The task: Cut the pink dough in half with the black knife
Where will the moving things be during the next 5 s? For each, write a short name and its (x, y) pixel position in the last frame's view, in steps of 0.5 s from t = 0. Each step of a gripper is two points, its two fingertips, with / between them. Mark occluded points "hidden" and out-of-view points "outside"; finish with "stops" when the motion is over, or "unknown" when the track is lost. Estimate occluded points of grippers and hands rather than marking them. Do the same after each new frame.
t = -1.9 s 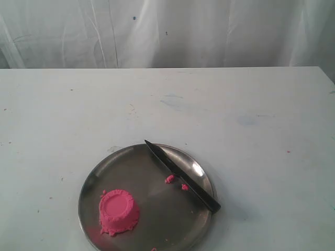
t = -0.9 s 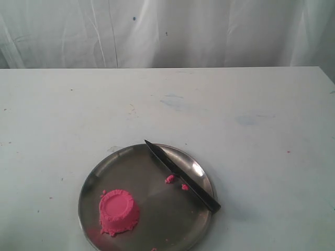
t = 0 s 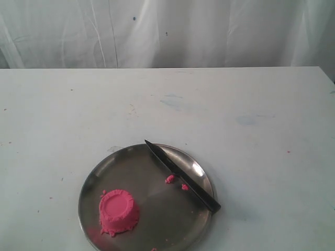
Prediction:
black knife: (183, 176) (183, 176) (183, 176) (183, 176) (183, 176) (183, 176) (177, 184) (187, 204) stops
robot's right gripper: outside (308, 186)/(308, 186) (233, 182)/(236, 180) (187, 191)/(205, 174) (187, 199)/(202, 182) (189, 197)/(200, 185) (192, 202)/(199, 192) (202, 226)/(210, 216) (199, 230)/(214, 212) (227, 176)/(245, 160) (207, 194)/(222, 190)

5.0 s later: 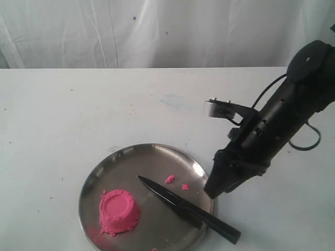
black knife: (189, 207) (189, 207) (190, 204) (191, 202) (177, 168) (164, 134) (164, 114) (173, 103) (176, 96) (177, 93) (181, 103)
robot's left gripper: outside outside outside outside outside outside outside outside outside outside (36, 193)/(37, 194)
robot's right gripper: (207, 194)/(222, 190) (207, 222)/(223, 216) (204, 241)/(220, 239) (207, 250)/(212, 250) (207, 245)/(213, 246) (190, 207)/(195, 202) (204, 153)/(211, 147) (205, 158)/(212, 152) (205, 157)/(212, 151) (204, 152)/(211, 146) (208, 163)/(215, 157)

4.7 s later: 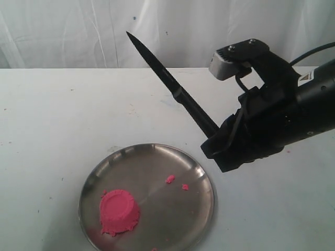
black knife: (177, 92) (183, 110) (190, 127) (192, 131) (192, 128) (192, 128) (192, 128) (191, 131) (184, 144) stops
round metal plate: (147, 199) (147, 199) (147, 199) (147, 199) (145, 195) (143, 189) (140, 178) (137, 169) stops
pink dough: (119, 212) (119, 212) (119, 212) (119, 212) (119, 207) (119, 198) (117, 187) (116, 179) (116, 179) (118, 178) (131, 172)
robot's left gripper: outside (54, 211)/(55, 213) outside outside outside outside (146, 234)/(147, 236) (114, 159)/(115, 160) (93, 188)/(94, 189) (97, 188)/(99, 188) (113, 177)/(114, 178)
robot's right gripper: (204, 152)/(211, 146) (208, 159)/(215, 153) (219, 178)/(227, 172) (215, 180)/(223, 175) (215, 180)/(223, 175) (214, 179)/(222, 175) (215, 178)/(223, 174) (213, 189)/(220, 184) (206, 191)/(213, 186) stops

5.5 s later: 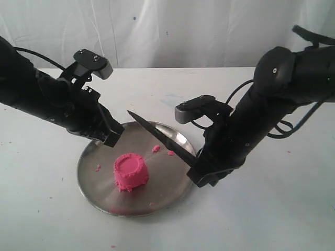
black knife: (170, 143) (150, 156) (148, 160) (146, 165) (146, 167) (146, 167) (146, 168) (147, 167) stops
pink dough: (131, 172) (131, 172) (131, 172) (131, 172) (131, 172) (131, 172) (131, 172) (132, 168) (133, 165) stops
robot's left gripper: (120, 133)/(122, 134) (120, 133)/(121, 134) (120, 142)/(121, 142) (116, 146)/(118, 146) (116, 152)/(117, 153) (116, 154)/(117, 154) (116, 155)/(117, 156) (116, 156)/(118, 156) (115, 150)/(117, 151) (111, 144)/(113, 145) (111, 150)/(113, 150)
robot's right gripper: (195, 184)/(201, 179) (183, 189)/(187, 182) (186, 196)/(190, 189) (185, 193)/(189, 186) (185, 192)/(189, 185) (186, 192)/(190, 184) (186, 191)/(190, 184) (187, 195)/(190, 188) (184, 191)/(189, 183) stops

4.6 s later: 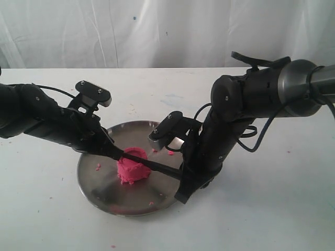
black knife: (147, 164) (149, 165) (151, 167) stops
robot's left gripper: (111, 144)/(113, 145) (111, 152)/(113, 153) (110, 155)/(112, 156) (110, 156)/(112, 156) (110, 157)/(112, 157) (111, 158)/(112, 158) (111, 158)/(112, 159) (118, 155)/(119, 156) stops
robot's right gripper: (184, 191)/(188, 183) (183, 191)/(187, 184) (182, 191)/(187, 184) (182, 196)/(187, 189) (182, 198)/(187, 191) (182, 198)/(187, 191) (182, 198)/(187, 191) (181, 198)/(186, 191) (180, 199)/(185, 192) stops

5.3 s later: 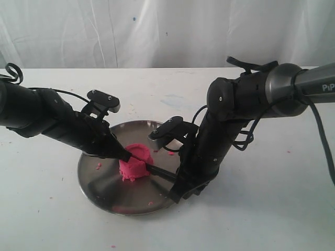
black knife: (152, 169) (151, 170) (149, 173) (146, 175) (145, 174) (145, 174) (145, 174) (145, 174) (148, 179) (150, 182) (152, 188)
pink dough: (136, 162) (135, 163) (133, 164) (131, 165) (131, 165) (131, 165) (131, 165) (131, 165) (131, 167) stops
robot's left gripper: (118, 156)/(120, 157) (120, 127)/(122, 127) (100, 76)/(102, 77) (79, 76)/(81, 77) (79, 76)/(81, 77) (102, 113)/(104, 114) (114, 137)/(115, 138) stops
robot's right gripper: (181, 201)/(186, 195) (181, 201)/(185, 195) (181, 203)/(186, 196) (176, 206)/(181, 200) (175, 208)/(180, 202) (175, 208)/(181, 202) (175, 206)/(181, 201) (175, 206)/(181, 201) (179, 217)/(184, 211) (184, 221)/(189, 215) (189, 232)/(195, 226)

